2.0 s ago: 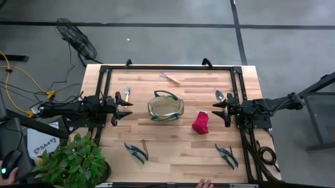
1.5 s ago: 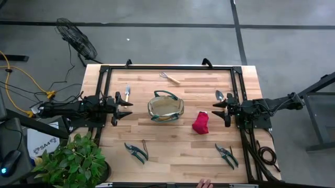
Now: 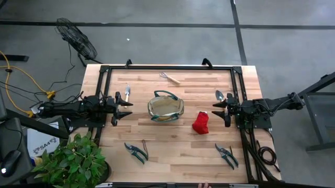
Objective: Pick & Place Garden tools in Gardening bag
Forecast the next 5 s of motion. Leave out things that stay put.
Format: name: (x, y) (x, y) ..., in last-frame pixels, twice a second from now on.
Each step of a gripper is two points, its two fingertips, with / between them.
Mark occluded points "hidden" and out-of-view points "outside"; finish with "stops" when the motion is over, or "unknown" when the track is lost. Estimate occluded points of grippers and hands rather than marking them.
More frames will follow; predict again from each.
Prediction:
robot's right gripper: (212, 112)/(213, 106) (212, 112)/(212, 106) (212, 112)/(212, 105) (211, 114)/(211, 107) (212, 107)/(212, 104) (211, 105)/(210, 103) (201, 107)/(203, 105) (194, 114)/(198, 112) (200, 118)/(205, 118) (203, 121)/(209, 120) (201, 122)/(207, 121)

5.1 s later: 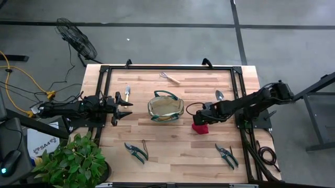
red gardening gloves: (200, 123) (200, 123) (202, 119) (189, 105) (173, 100) (164, 99) (163, 101) (164, 103) (165, 105) stops
robot's right gripper: (201, 122)/(207, 121) (204, 120)/(204, 120) (204, 115)/(204, 115) (194, 102)/(194, 102) (172, 97)/(173, 97) (167, 99)/(168, 99) (167, 101)/(167, 101) (167, 103)/(167, 102) (168, 106)/(168, 106) stops

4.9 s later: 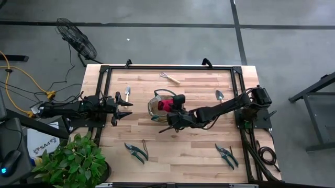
robot's right gripper: (169, 108)/(169, 104) (171, 103)/(172, 98) (175, 99)/(179, 95) (174, 105)/(178, 99) (190, 121)/(193, 116) (210, 136)/(216, 132) (218, 156)/(224, 153) (221, 165)/(227, 162) (223, 165)/(229, 162) (230, 169)/(236, 167) (228, 167)/(235, 165)

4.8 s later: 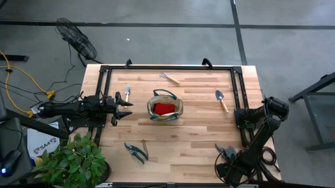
green-handled pruning shears: (227, 156) (227, 156) (227, 156) (226, 156) (224, 156) (222, 147) (207, 143) (198, 136) (178, 126) (169, 123) (163, 121)
robot's left gripper: (133, 106)/(132, 113) (133, 106)/(132, 113) (133, 106)/(132, 113) (133, 106)/(132, 113) (133, 106)/(132, 113) (133, 106)/(132, 113) (133, 106)/(132, 113) (133, 106)/(132, 113) (133, 104)/(132, 111) (137, 105)/(135, 113) (154, 104)/(153, 112)
robot's right gripper: (229, 170)/(236, 168) (229, 168)/(235, 166) (228, 170)/(234, 168) (228, 167)/(231, 166) (228, 166)/(228, 165) (228, 156)/(229, 155) (214, 152)/(215, 151) (204, 145)/(204, 144) (181, 132)/(182, 131) (168, 125)/(169, 124) (165, 126)/(165, 125)

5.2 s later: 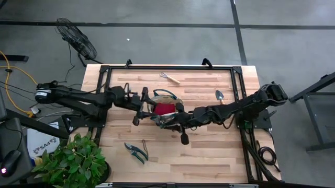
green-handled pruning shears: (161, 121) (159, 117) (158, 115) (157, 114) (156, 114) (156, 115) (156, 115) (157, 115) stops
robot's left gripper: (160, 106)/(158, 115) (162, 107)/(159, 115) (162, 104)/(160, 113) (162, 105)/(161, 111) (161, 109)/(161, 111) (161, 110)/(161, 112) (161, 108)/(161, 109) (161, 108)/(161, 109) (162, 105)/(162, 106) (162, 104)/(162, 106) (159, 101)/(159, 102)
robot's right gripper: (164, 127)/(164, 126) (163, 123)/(163, 122) (158, 119)/(158, 118) (158, 119)/(158, 118) (158, 119)/(158, 118) (158, 121)/(158, 117) (160, 122)/(160, 118) (161, 124)/(161, 120) (163, 128)/(162, 125) (163, 129)/(163, 125) (166, 125)/(166, 121)

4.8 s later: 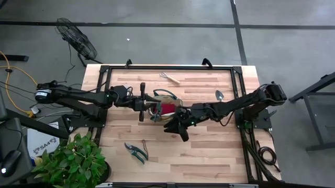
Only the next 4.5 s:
robot's right gripper: (164, 130)/(164, 127) (166, 111)/(167, 108) (163, 111)/(165, 107) (160, 105)/(163, 101) (159, 103)/(162, 99) (159, 100)/(162, 97) (156, 103)/(158, 100) stops

